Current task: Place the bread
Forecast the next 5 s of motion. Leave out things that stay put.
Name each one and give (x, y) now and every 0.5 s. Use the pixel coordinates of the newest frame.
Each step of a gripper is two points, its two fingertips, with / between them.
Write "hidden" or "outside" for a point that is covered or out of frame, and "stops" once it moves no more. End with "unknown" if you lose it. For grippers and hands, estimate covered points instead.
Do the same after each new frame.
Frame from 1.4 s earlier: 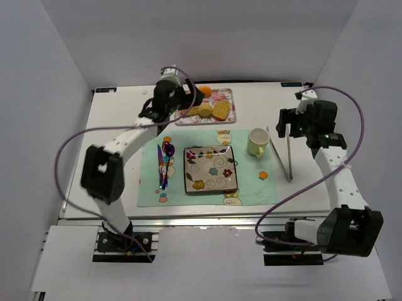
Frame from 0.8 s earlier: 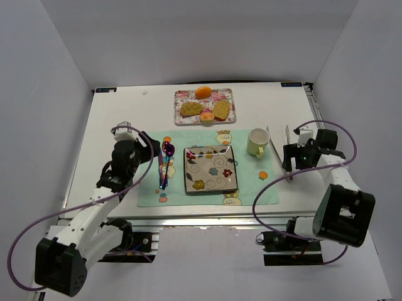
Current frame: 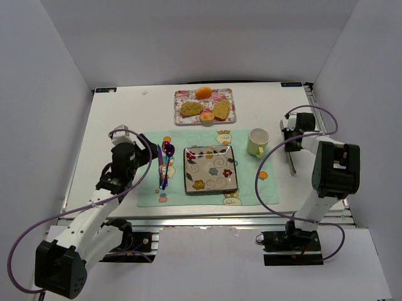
metal tongs: (288, 148) (272, 102) (245, 97) (232, 108) (227, 116) (228, 118) (229, 118) (237, 143) (242, 164) (244, 154) (264, 148)
small round bread bun: (207, 117) (207, 117) (207, 117) (207, 117) (207, 117) (207, 117) (205, 116) (208, 144) (210, 167) (210, 173) (210, 176)
robot's left gripper: (139, 152)/(155, 145) (141, 146)/(157, 139) (139, 144)/(155, 137) (139, 144)/(155, 137) (139, 144)/(155, 137) (139, 145)/(155, 138) (139, 145)/(155, 138) (139, 145)/(155, 138) (140, 144)/(156, 137) (139, 143)/(155, 136) (147, 140)/(151, 138)
robot's right gripper: (287, 149)/(288, 149) (272, 104)/(277, 102) (239, 104)/(246, 99) (230, 109)/(235, 102) (226, 121)/(230, 113) (227, 123)/(231, 114) (228, 122)/(230, 119) (233, 130)/(234, 127) (242, 170)/(243, 164) (239, 170)/(240, 161) (269, 127)/(270, 126)

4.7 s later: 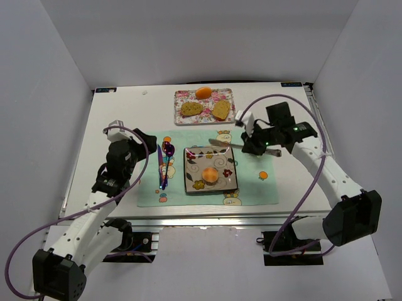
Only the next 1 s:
metal tongs: (244, 147) (282, 148) (291, 150)
robot's left gripper: (141, 143)/(155, 136) (150, 140)/(151, 139) (142, 143)/(158, 136)
robot's right gripper: (242, 150)/(243, 148) (290, 138)/(292, 138) (284, 152)/(299, 153)

